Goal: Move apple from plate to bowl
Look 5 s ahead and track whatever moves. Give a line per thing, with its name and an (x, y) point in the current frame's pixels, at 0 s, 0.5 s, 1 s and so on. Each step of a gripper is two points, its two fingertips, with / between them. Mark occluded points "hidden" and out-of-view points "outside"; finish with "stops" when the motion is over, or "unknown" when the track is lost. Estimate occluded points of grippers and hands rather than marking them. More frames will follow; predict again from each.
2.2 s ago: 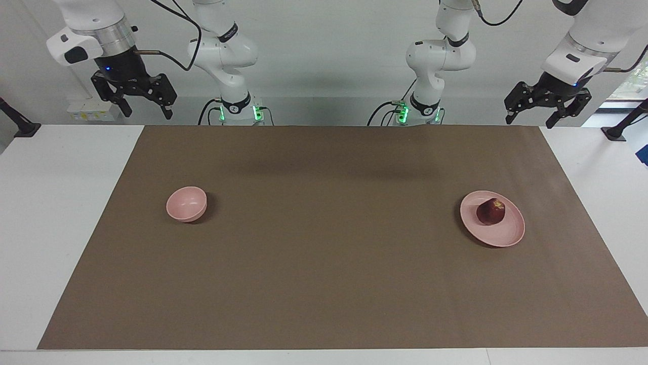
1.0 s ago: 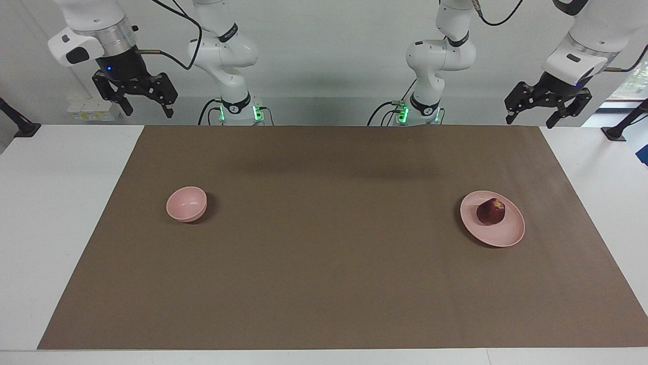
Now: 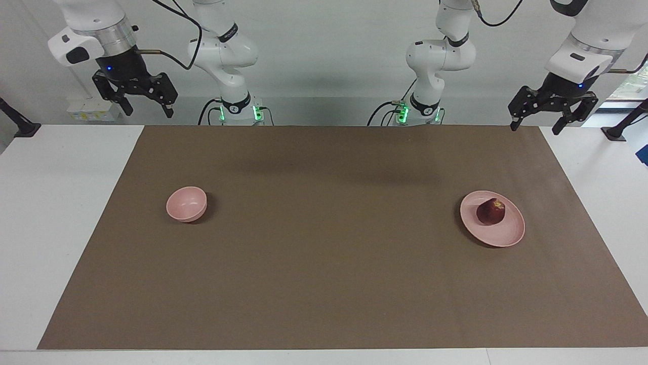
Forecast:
dark red apple: (491, 212) (491, 212) (491, 212) (491, 212) (491, 212) (491, 212) (499, 210) (459, 207) (416, 197) (375, 181) (361, 174)
robot's left gripper: (513, 143)/(552, 146) (495, 170)/(530, 174) (493, 185)/(525, 191) (484, 206)/(515, 212) (481, 211)/(510, 216) (482, 213)/(503, 216) (492, 208)/(514, 211) (459, 205)/(478, 209) (404, 192)/(420, 201) (367, 174)/(380, 187) (354, 168)/(367, 180)
robot's right gripper: (131, 113)/(169, 115) (133, 113)/(171, 115) (133, 113)/(171, 115) (133, 113)/(171, 115) (133, 113)/(171, 115) (133, 112)/(170, 114) (132, 112)/(170, 114) (129, 112)/(167, 114) (148, 127)/(184, 127) (212, 167)/(235, 171) (283, 163)/(294, 180)

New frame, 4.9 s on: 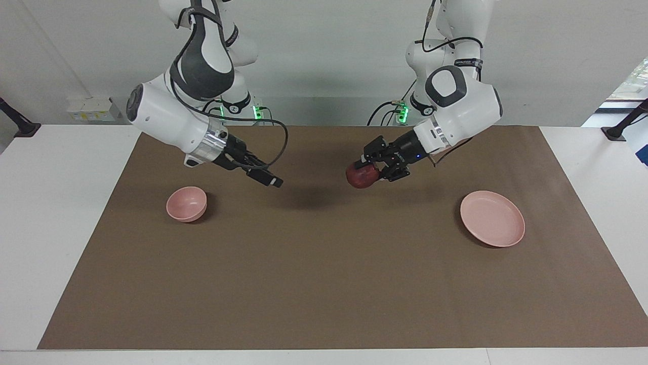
dark red apple: (362, 174) (357, 174) (344, 173) (341, 170) (341, 170) (339, 170) (334, 173) (305, 185) (273, 194) (246, 188) (218, 174)
robot's left gripper: (356, 168)/(369, 181) (347, 168)/(361, 181) (333, 164)/(347, 177) (334, 165)/(348, 178) (333, 164)/(347, 177) (329, 163)/(350, 181) (336, 171)/(358, 187) (362, 183)/(385, 198) (395, 203)/(425, 213) (427, 205)/(456, 211) (444, 206)/(474, 210)
robot's right gripper: (266, 169)/(280, 183) (303, 161)/(309, 183) (325, 163)/(328, 187) (333, 161)/(337, 185) (338, 163)/(342, 182) (336, 164)/(339, 182) (332, 167)/(336, 184) (297, 184)/(305, 197) (264, 195)/(279, 204) (239, 187)/(259, 195) (207, 174)/(229, 179)

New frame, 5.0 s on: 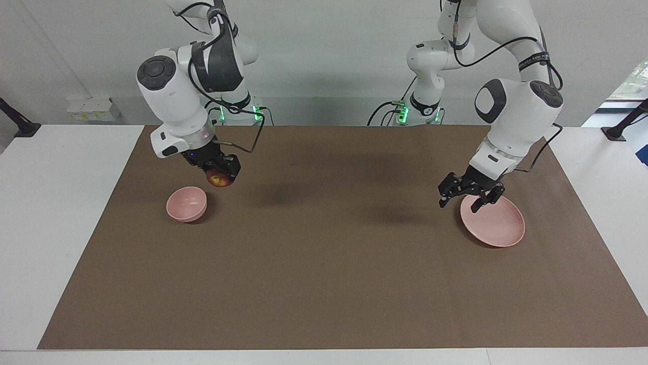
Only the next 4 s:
dark red apple: (220, 173) (202, 184) (183, 197) (183, 199) (184, 202) (185, 206) stops
robot's left gripper: (443, 206)/(472, 211) (473, 185)/(508, 189) (493, 140)/(530, 143) (475, 115)/(512, 119) (485, 119)/(522, 122) stops
robot's right gripper: (211, 173)/(232, 179) (189, 187)/(212, 188) (173, 199)/(196, 199) (174, 199)/(195, 198) (174, 203)/(195, 202) (175, 207)/(200, 207) (170, 202)/(199, 204) (157, 164)/(191, 167) (140, 107)/(174, 112)

